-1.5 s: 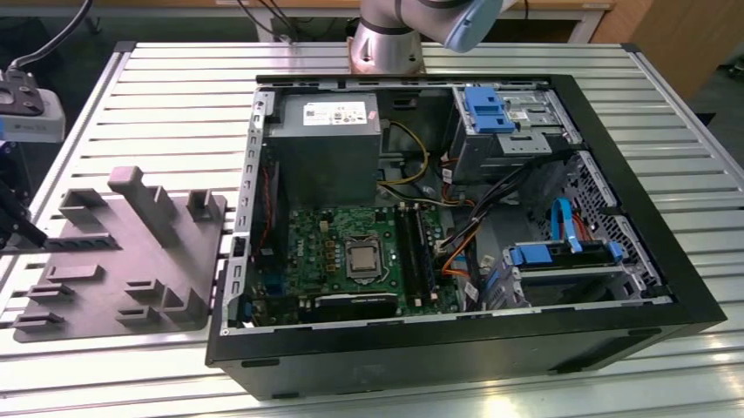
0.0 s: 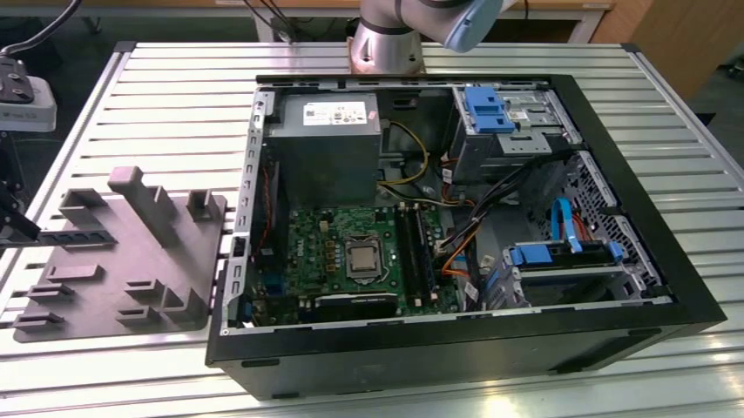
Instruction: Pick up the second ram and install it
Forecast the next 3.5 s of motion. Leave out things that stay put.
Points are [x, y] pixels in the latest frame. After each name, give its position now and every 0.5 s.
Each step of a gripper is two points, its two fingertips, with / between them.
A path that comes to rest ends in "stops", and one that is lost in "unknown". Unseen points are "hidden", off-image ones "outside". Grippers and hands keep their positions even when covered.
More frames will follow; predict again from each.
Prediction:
dark RAM stick: [73, 238] [71, 235] [68, 232] [65, 228] [62, 224] [58, 221] [55, 217] [53, 215]
gripper: [28, 242]/[28, 243] [27, 240]/[26, 241] [25, 237]/[24, 238] [21, 233]/[20, 234] [16, 229]/[16, 231] [13, 226]/[12, 228] [10, 223]/[9, 224] [6, 219]/[5, 221]

